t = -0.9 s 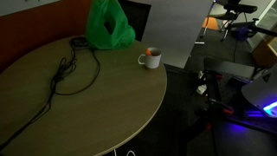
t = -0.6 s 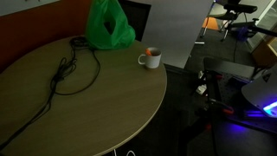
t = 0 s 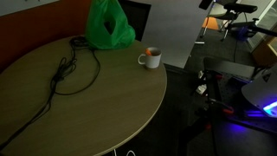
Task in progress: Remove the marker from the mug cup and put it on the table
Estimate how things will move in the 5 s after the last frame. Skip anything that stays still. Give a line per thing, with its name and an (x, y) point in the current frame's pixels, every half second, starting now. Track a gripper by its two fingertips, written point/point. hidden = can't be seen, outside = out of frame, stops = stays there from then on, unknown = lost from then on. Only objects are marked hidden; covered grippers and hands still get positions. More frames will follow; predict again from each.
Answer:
gripper: outside/(201, 8) (173, 19)/(170, 29) (166, 22)/(163, 33) (165, 25)/(163, 35) (162, 31)/(161, 38) (160, 41)/(159, 49) (158, 46)/(157, 51) (157, 50)/(156, 54) (155, 50)/(154, 54) (151, 53)/(150, 56) (151, 55)/(151, 57)

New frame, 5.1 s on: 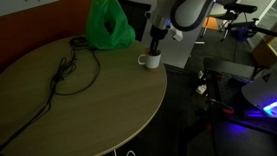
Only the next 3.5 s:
orange marker: (151, 58) (148, 49) (145, 31) (158, 46) (154, 67) (146, 77) (131, 81) (129, 80)
gripper: (151, 55)/(150, 56) (147, 46)/(147, 48) (145, 29)/(145, 31) (158, 45)/(157, 46) (154, 64)/(153, 66) (146, 73)/(144, 75) (135, 62)/(129, 68) (138, 53)/(130, 61)

